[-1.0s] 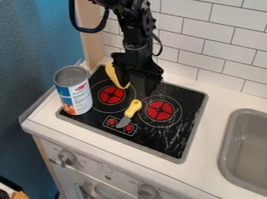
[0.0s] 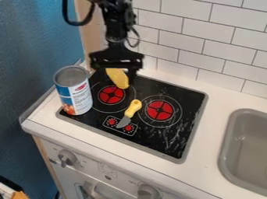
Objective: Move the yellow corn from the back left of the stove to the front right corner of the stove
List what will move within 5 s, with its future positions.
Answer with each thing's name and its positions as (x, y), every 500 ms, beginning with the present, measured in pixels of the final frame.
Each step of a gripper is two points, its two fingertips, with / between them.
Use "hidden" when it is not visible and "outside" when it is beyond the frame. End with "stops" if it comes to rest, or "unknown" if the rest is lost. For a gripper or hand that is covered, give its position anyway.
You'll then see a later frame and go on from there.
yellow corn cob: (118, 76) (118, 76) (118, 76) (113, 76) (113, 76) (115, 79) (133, 83) (160, 92) (170, 123) (172, 136) (170, 135)
black robot gripper: (101, 84)/(131, 85) (95, 78)/(122, 77) (95, 76)/(121, 74) (98, 81)/(122, 77) (102, 81)/(123, 77) (106, 82)/(124, 81) (124, 83)/(143, 85) (150, 90)/(171, 93) (161, 118)/(183, 124) (164, 129)/(186, 136) (160, 125)/(186, 134)

